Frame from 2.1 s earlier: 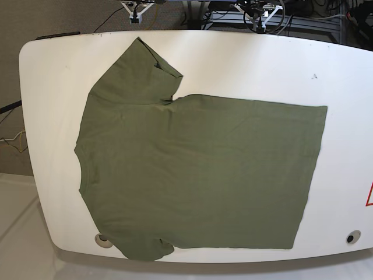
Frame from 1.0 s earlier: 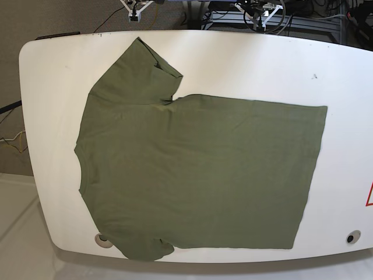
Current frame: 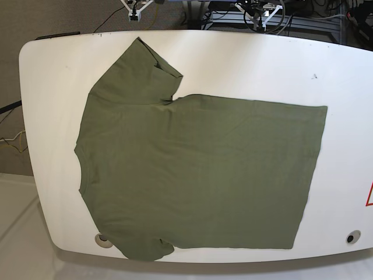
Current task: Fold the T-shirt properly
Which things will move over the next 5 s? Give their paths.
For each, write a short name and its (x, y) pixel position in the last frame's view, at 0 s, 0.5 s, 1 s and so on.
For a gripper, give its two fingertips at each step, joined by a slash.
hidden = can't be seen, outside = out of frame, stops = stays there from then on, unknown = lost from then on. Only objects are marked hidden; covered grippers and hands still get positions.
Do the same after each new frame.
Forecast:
robot's left gripper: (253, 17)/(253, 17) (253, 16)/(253, 16) (253, 15)/(253, 15) (253, 15)/(253, 15) (254, 14)/(253, 14) (255, 5)/(255, 5) (269, 4)/(269, 4) (294, 6)/(294, 6) (281, 3)/(281, 3) (278, 10)/(277, 10) (278, 24)/(278, 24)
robot's right gripper: (142, 1)/(141, 1) (142, 1)/(141, 1) (141, 1)/(141, 1) (141, 1)/(140, 1) (141, 1)/(140, 1) outside outside outside outside outside outside

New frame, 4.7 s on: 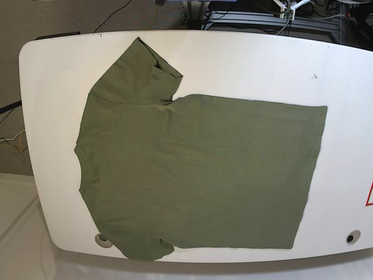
robot's left gripper: (278, 19)/(278, 19) (281, 27)/(281, 27) (296, 31)/(296, 31) (297, 41)/(296, 41) (307, 64)/(305, 63) (306, 69)/(294, 66) (313, 79)/(298, 76) (314, 84)/(300, 82) (317, 86)/(302, 84) stops
robot's right gripper: outside outside (101, 6)/(100, 6) (109, 33)/(108, 33) (109, 49)/(109, 49) (113, 57)/(103, 58) (119, 68)/(102, 69) (124, 74)/(107, 75) (125, 80)/(109, 80) (127, 80)/(112, 79) (137, 80)/(122, 80)

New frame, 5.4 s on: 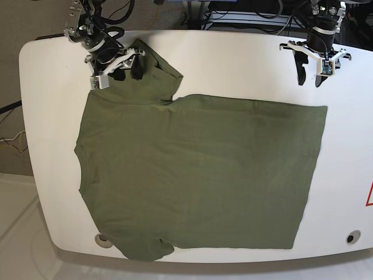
robot's left gripper: (316, 88)/(302, 86) (316, 89)/(302, 87) (319, 91)/(305, 89) (320, 97)/(305, 96) (318, 93)/(303, 91) (322, 98)/(307, 96) (321, 98)/(307, 96) (325, 107)/(311, 106) stops
robot's right gripper: (140, 82)/(126, 82) (142, 80)/(138, 80) (139, 79)/(138, 79) (140, 80)/(140, 80) (144, 79)/(134, 81) (138, 92)/(125, 95) (139, 98)/(120, 101) (131, 97)/(115, 99) (130, 107)/(114, 108) (113, 116)/(97, 115) (106, 111)/(89, 111)

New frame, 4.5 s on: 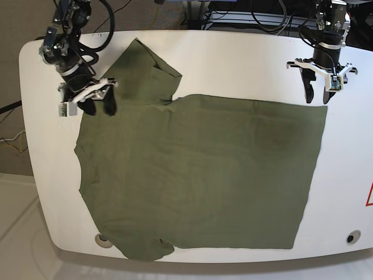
robot's left gripper: (324, 105)/(310, 104) (324, 107)/(310, 106) (323, 107)/(309, 106) (323, 107)/(309, 106) (323, 106)/(309, 105) (322, 105)/(308, 105) (323, 108)/(309, 108) (322, 107)/(309, 107) (321, 109)/(307, 108) (323, 110)/(309, 110) (325, 113)/(312, 112)
robot's right gripper: (113, 116)/(97, 115) (106, 111)/(89, 111) (118, 108)/(102, 109) (121, 104)/(105, 106) (120, 100)/(104, 101) (123, 98)/(107, 99) (128, 104)/(112, 104) (132, 102)/(117, 102) (130, 98)/(114, 98) (120, 101)/(104, 100) (124, 101)/(113, 101)

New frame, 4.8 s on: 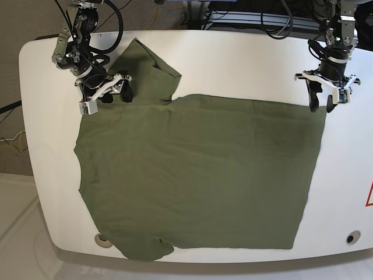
robot's left gripper: (327, 114)/(314, 113) (332, 120)/(318, 120) (354, 113)/(340, 117) (355, 108)/(341, 112) (363, 110)/(352, 116) (354, 107)/(341, 113) (349, 107)/(335, 113) (357, 108)/(344, 114) (347, 107)/(334, 112) (351, 106)/(338, 112) (350, 105)/(337, 110)
robot's right gripper: (128, 103)/(111, 103) (121, 100)/(118, 100) (120, 96)/(108, 95) (116, 106)/(98, 104) (114, 99)/(99, 96) (121, 94)/(105, 91) (129, 92)/(113, 90) (126, 90)/(110, 88) (120, 91)/(104, 89) (115, 88)/(108, 87) (120, 89)/(106, 87)

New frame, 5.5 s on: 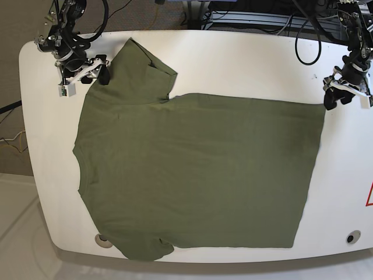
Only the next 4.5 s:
robot's left gripper: (345, 107)/(331, 112) (342, 110)/(328, 113) (342, 109)/(328, 112) (344, 111)/(330, 114) (343, 110)/(330, 114) (343, 111)/(330, 115) (342, 108)/(330, 113) (339, 116)/(328, 122) (328, 119)/(317, 124) (310, 122)/(304, 124)
robot's right gripper: (106, 87)/(91, 85) (103, 91)/(89, 89) (106, 87)/(92, 86) (119, 89)/(105, 88) (122, 92)/(108, 91) (116, 92)/(115, 92) stops

